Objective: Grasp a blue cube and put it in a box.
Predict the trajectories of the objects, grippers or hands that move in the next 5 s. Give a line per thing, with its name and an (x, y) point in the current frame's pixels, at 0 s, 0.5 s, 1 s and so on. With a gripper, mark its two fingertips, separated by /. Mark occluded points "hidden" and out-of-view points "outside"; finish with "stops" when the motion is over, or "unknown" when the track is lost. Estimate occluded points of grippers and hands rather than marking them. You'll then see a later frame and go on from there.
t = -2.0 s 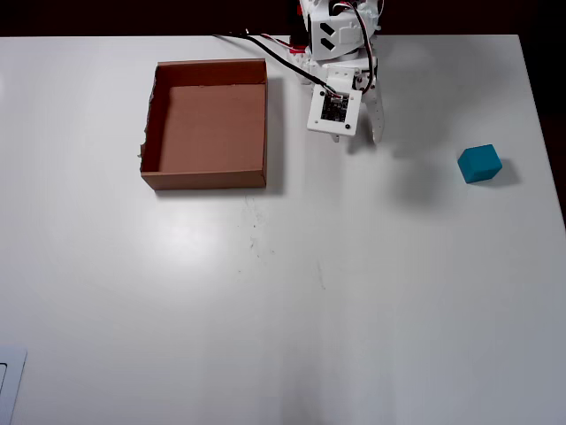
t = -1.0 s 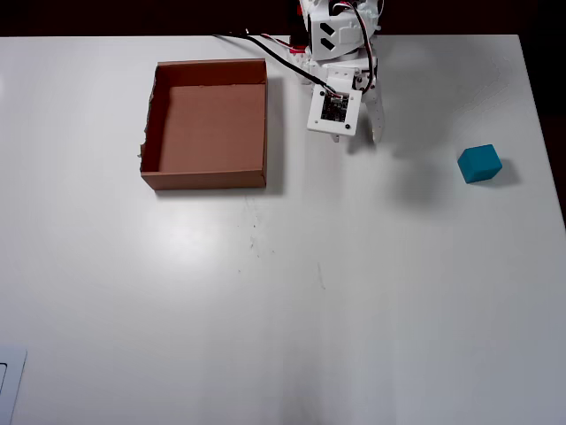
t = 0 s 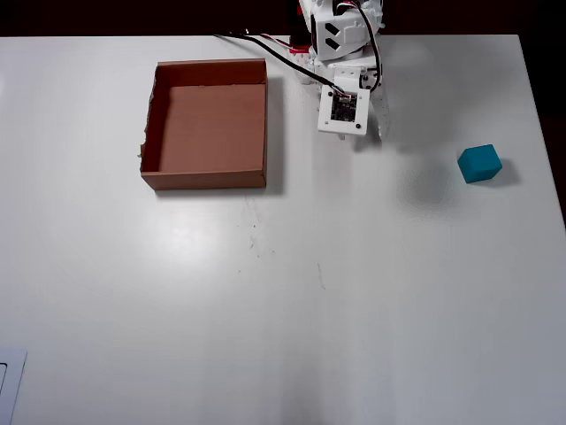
gripper: (348, 137)/(359, 141) (375, 115)/(397, 120) (406, 116)/(442, 122) (454, 136)/(493, 141) (462, 161)/(495, 167) (462, 168)/(492, 173) (467, 174)/(490, 178) (471, 175)/(485, 178) (469, 171)/(482, 173) (469, 171)/(472, 171) (469, 170)/(471, 170)

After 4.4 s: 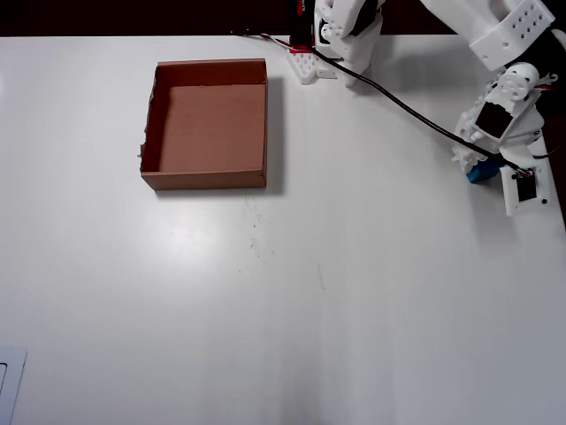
blue cube: (481, 165) (475, 166) (468, 168) (462, 170) (375, 153) (296, 132) (245, 109) (224, 103) (221, 111) (224, 117) (225, 120)
gripper: (468, 171)/(474, 172) (469, 170)/(471, 171) (474, 166)/(476, 166) (445, 172)/(448, 173) (363, 167)/(364, 169) (286, 127)/(287, 129) (240, 106)/(239, 108) (224, 92)/(223, 94) (219, 104)/(218, 106) (223, 116)/(223, 117) (222, 117)/(222, 120)

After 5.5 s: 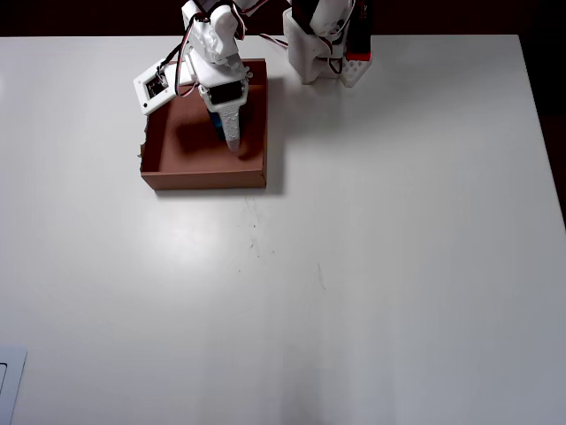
gripper: (222, 118)/(215, 140) (224, 114)/(217, 138) (210, 93)/(201, 113) (209, 93)/(205, 107) (215, 100)/(213, 113) (220, 97)/(219, 109) (222, 97)/(220, 109) (217, 97)/(216, 106) (228, 97)/(227, 107) (232, 97)/(231, 107) (233, 97)/(232, 107)

